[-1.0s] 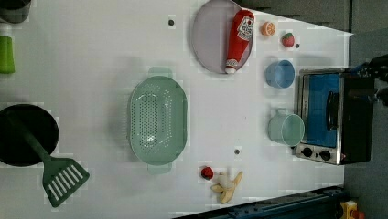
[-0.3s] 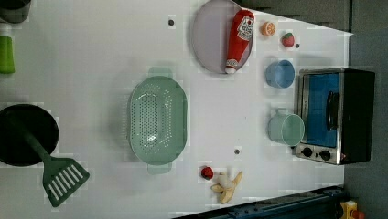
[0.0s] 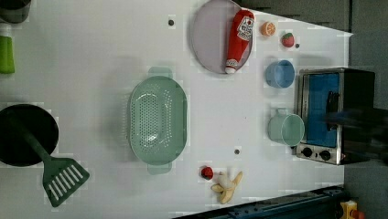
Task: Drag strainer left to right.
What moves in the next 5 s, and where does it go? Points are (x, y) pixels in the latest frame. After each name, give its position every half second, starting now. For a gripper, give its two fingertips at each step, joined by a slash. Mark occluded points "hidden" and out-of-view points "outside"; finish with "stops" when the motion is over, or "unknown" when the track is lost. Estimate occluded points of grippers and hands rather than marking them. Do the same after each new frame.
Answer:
green oval strainer: (158, 120) (158, 120) (158, 120) (162, 123) (168, 122) (175, 119) (188, 119) (219, 115) (243, 112) (258, 111) (262, 111)
robot gripper: (324, 118)/(341, 147) (181, 140)/(205, 167) (163, 112)/(174, 145) (159, 107)/(165, 137) (169, 110)/(173, 138) (180, 106)/(182, 133) (195, 108)/(197, 136) (219, 106)/(220, 132) (242, 102)/(243, 127) (259, 102)/(259, 126) (266, 101)/(270, 125)

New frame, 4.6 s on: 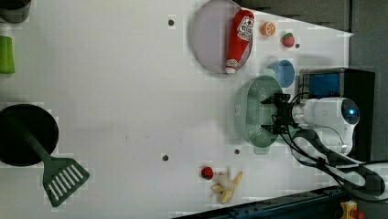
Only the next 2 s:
robot gripper: (261, 102)/(261, 126) (266, 101)/(271, 125) (275, 101)/(284, 125) (312, 110)/(323, 137) (349, 120)/(362, 148)

